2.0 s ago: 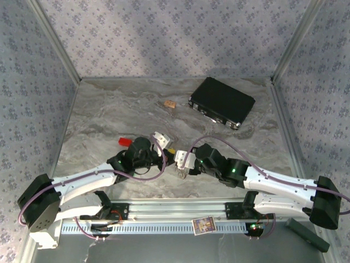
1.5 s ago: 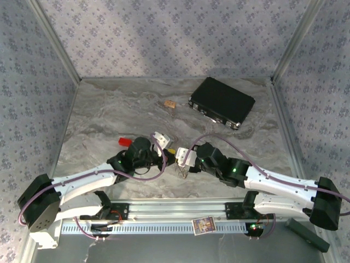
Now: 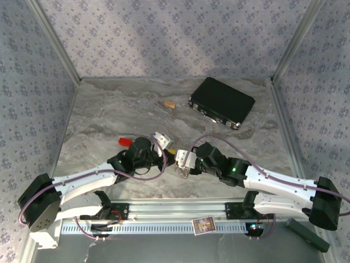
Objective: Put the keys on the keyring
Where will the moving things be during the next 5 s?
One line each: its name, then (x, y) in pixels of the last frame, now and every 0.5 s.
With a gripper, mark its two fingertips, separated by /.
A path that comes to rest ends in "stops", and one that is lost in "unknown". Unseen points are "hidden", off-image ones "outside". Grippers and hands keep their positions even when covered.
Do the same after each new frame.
robot's left gripper: (178, 155)/(178, 155) (179, 154)/(179, 154) (180, 153)/(180, 153) (180, 152)/(180, 152) (178, 155)/(178, 155) (178, 157)/(178, 157) (177, 159)/(177, 159) (179, 161)/(179, 161) (179, 162)/(179, 162) (173, 157)/(176, 166) (174, 160)/(176, 166)
robot's right gripper: (182, 156)/(182, 156) (183, 156)/(183, 156) (183, 155)/(183, 155) (184, 155)/(184, 155) (199, 153)/(199, 153) (200, 163)/(202, 163) (188, 160)/(191, 155) (182, 165)/(184, 161) (180, 164)/(180, 163) (180, 161)/(180, 161) (178, 164)/(178, 164)

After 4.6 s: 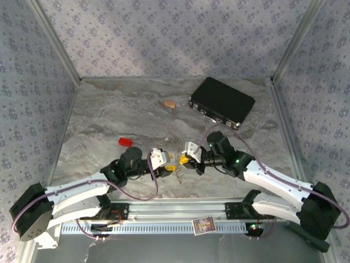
robot's left gripper: (173, 158)/(175, 166) (175, 161)/(176, 166) (177, 164)/(177, 164) (177, 164)/(177, 164) (178, 167)/(178, 167) (177, 166)/(177, 166) stops
robot's right gripper: (180, 162)/(180, 161) (178, 164)/(178, 164) (179, 164)/(179, 163) (182, 167)/(183, 163) (182, 166)/(182, 162) (183, 167)/(184, 162) (181, 167)/(182, 162) (180, 169)/(181, 166) (180, 167)/(180, 167) (182, 167)/(183, 160) (199, 162)/(207, 161)

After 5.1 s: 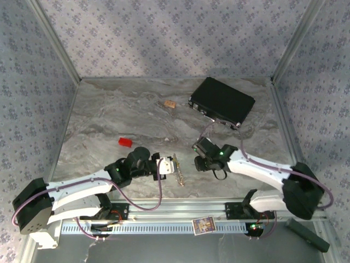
robot's right gripper: (199, 163)/(207, 162) (197, 165)/(204, 163) (199, 167)/(203, 165) (199, 165)/(202, 164) (201, 165)/(201, 165) (200, 159)/(200, 159) (191, 153)/(191, 153) (185, 160)/(185, 160) (183, 159)/(183, 159) (183, 159)/(183, 159) (186, 160)/(186, 160)

